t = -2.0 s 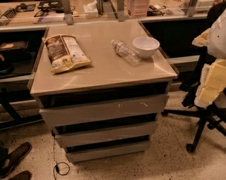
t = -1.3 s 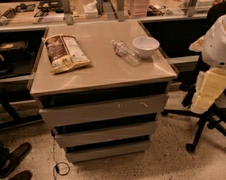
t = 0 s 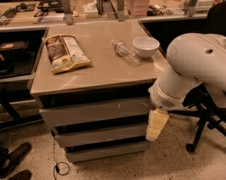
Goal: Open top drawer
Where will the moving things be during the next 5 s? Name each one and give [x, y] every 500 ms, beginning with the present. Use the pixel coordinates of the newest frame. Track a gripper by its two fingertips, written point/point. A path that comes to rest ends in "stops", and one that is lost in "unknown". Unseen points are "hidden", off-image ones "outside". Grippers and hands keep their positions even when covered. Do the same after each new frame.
grey wooden drawer: [105, 107] [105, 107] [105, 107] [105, 107] [105, 107] [105, 107] [105, 107] [105, 108] [105, 112] [106, 116] [106, 120]
robot gripper with yellow fingers: [151, 139]/[149, 91] [144, 137]/[145, 94] [138, 136]/[141, 97] [133, 133]/[137, 98] [131, 128]/[136, 96] [129, 127]/[133, 96] [127, 127]/[131, 97] [127, 133]/[131, 103] [130, 141]/[134, 109] [135, 151]/[138, 115] [142, 163]/[144, 121]

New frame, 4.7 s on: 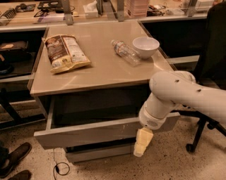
grey wooden drawer: [106, 118] [107, 120] [107, 121] [107, 121] [107, 121] [107, 121] [107, 121] [108, 124] [108, 127] stops
robot gripper with yellow fingers: [138, 155]/[140, 118] [145, 168]/[146, 123] [144, 163]/[144, 117] [138, 152]/[137, 109] [131, 147]/[132, 108] [128, 156]/[130, 117] [129, 162]/[130, 124] [133, 169]/[133, 128] [144, 179]/[142, 132] [144, 179]/[144, 129] [144, 178]/[145, 127]

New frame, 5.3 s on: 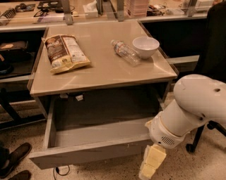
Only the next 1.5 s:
robot gripper with yellow fingers: [143, 178]/[146, 125] [137, 173]/[140, 125] [139, 176]/[142, 129] [143, 179]/[144, 131]

